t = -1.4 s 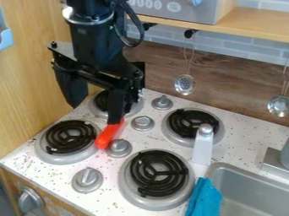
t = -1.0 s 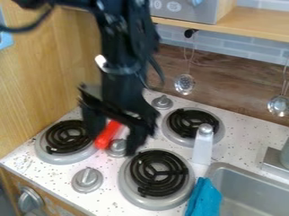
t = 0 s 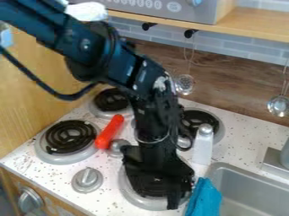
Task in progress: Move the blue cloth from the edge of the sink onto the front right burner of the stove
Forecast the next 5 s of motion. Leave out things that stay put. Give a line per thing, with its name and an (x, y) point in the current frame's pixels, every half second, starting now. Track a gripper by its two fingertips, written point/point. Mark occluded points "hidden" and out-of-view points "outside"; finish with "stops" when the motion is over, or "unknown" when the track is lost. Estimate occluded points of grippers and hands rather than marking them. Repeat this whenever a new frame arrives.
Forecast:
blue cloth: (203, 206) (204, 207) (204, 208) (203, 211) (193, 211) (167, 200) (123, 174) (80, 148) (49, 123) (82, 159) (116, 172)
black robot gripper: (140, 191)/(173, 209) (163, 198)/(193, 212) (187, 204)/(214, 214) (198, 204)/(214, 210) (189, 195)/(194, 198) (156, 179)/(161, 182) (113, 150)/(118, 153) (71, 125)/(76, 127) (40, 100)/(44, 102) (80, 137)/(84, 140) (125, 159)/(129, 162)

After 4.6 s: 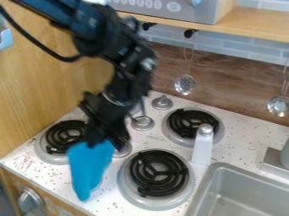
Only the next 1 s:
blue cloth: (89, 166) (122, 173) (146, 182)
black robot gripper: (88, 145)/(92, 147) (134, 162)/(138, 165) (156, 164)/(167, 178)

